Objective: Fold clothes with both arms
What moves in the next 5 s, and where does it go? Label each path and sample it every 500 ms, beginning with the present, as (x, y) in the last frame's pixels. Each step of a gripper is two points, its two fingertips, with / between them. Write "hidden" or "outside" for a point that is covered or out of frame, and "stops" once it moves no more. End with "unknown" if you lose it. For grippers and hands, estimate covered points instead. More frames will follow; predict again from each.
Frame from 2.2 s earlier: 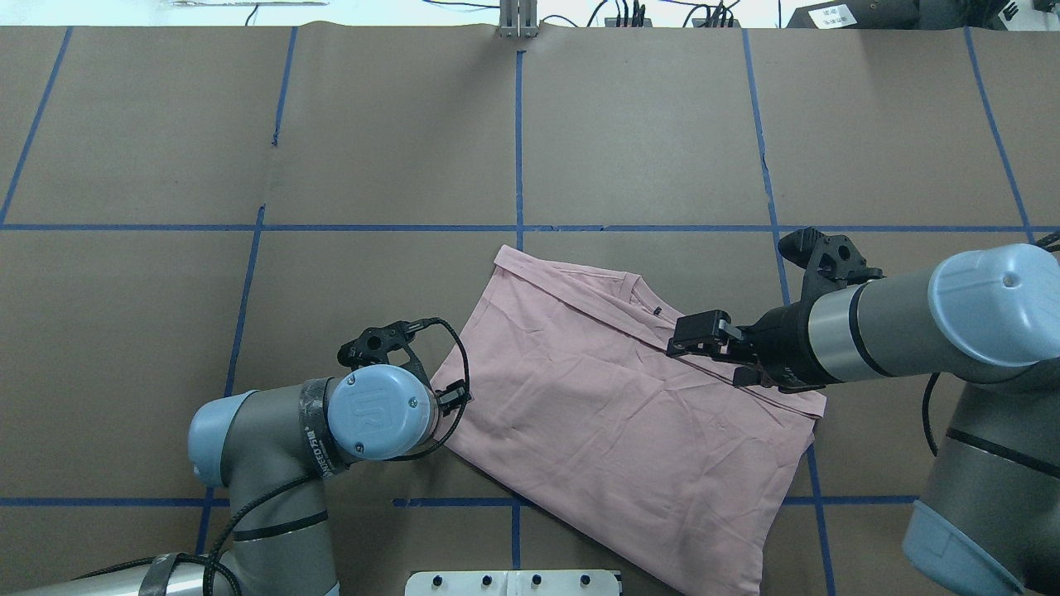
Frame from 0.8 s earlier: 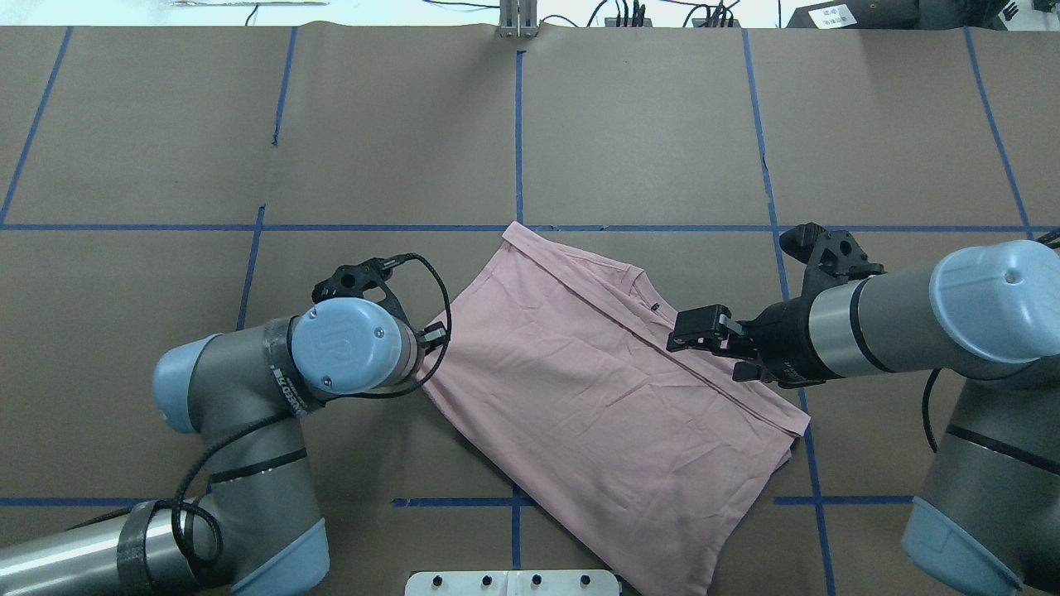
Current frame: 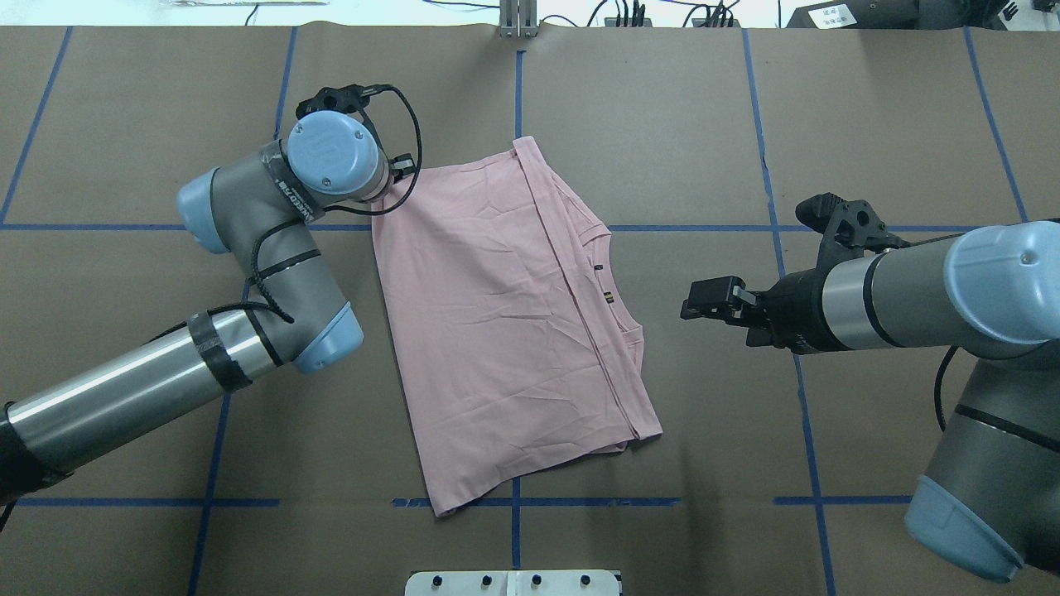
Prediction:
pink shirt: (507, 321) (501, 291) stops
robot's left gripper: (383, 182)/(384, 182) (442, 126)/(443, 126) (418, 111)/(434, 107) (377, 146)/(432, 130) (338, 265)/(393, 235) (357, 433)/(410, 391) (370, 458)/(422, 416) (361, 441)/(412, 400) (359, 441)/(408, 402) (365, 437)/(406, 404) (378, 427)/(394, 414)
robot's right gripper: (685, 311)/(745, 336) (685, 292)/(745, 313) (688, 288)/(747, 309) (687, 295)/(747, 315) (677, 313)/(738, 332) (666, 321)/(728, 338) stops

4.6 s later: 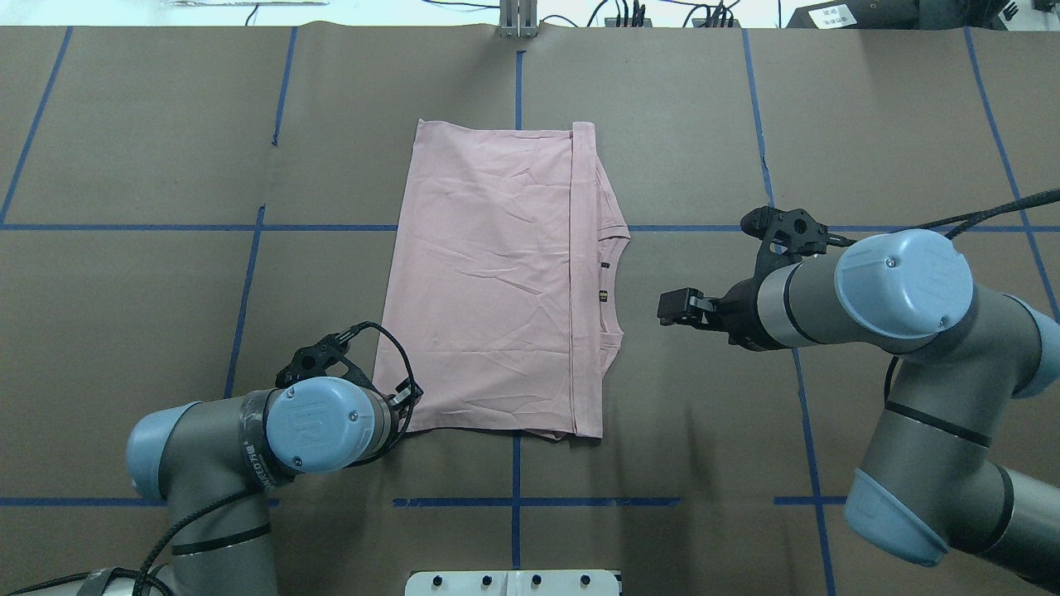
pink shirt: (499, 281) (494, 287) (494, 289) (494, 291) (494, 293) (494, 293) (494, 293) (494, 293) (494, 294) stops
robot's left gripper: (371, 433)/(402, 407) (385, 422)/(388, 419) (389, 420)/(390, 418) stops
robot's right gripper: (665, 318)/(728, 336) (665, 318)/(728, 335) (663, 323)/(726, 340) (617, 389)/(679, 415) (553, 409)/(613, 439) (539, 404)/(596, 436) (543, 407)/(598, 438) (549, 411)/(605, 442) (565, 427)/(583, 437) (567, 430)/(569, 431) (578, 429)/(580, 431)

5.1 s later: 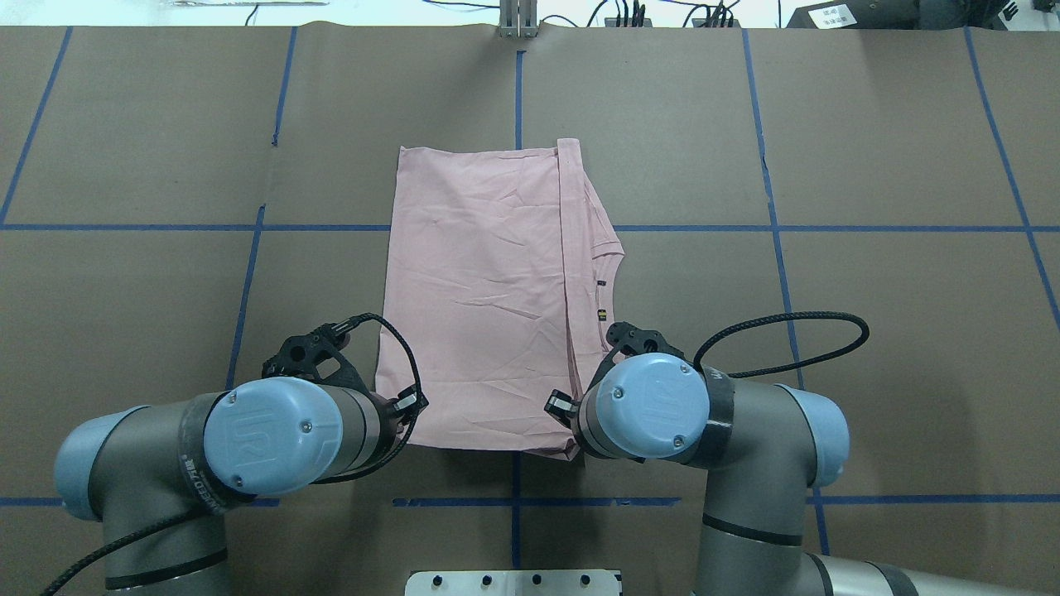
pink shirt: (494, 303) (494, 336) (495, 350) (498, 330) (500, 312) (500, 295) (505, 259) (510, 225) stops
robot's left gripper: (395, 424)/(396, 422) (398, 469)/(400, 468) (398, 496)/(400, 495) (404, 425)/(406, 424) (412, 363)/(414, 362) (417, 241)/(418, 240) (385, 161)/(405, 147) (354, 146)/(403, 115) (254, 122)/(315, 103) (79, 90)/(158, 94) outside
robot's right gripper: (581, 431)/(583, 432) (582, 467)/(584, 468) (583, 463)/(585, 464) (588, 398)/(590, 399) (574, 349)/(577, 350) (557, 249)/(559, 250) (567, 141)/(579, 149) (583, 100)/(635, 122) (712, 95)/(773, 98) (926, 107)/(994, 94) outside

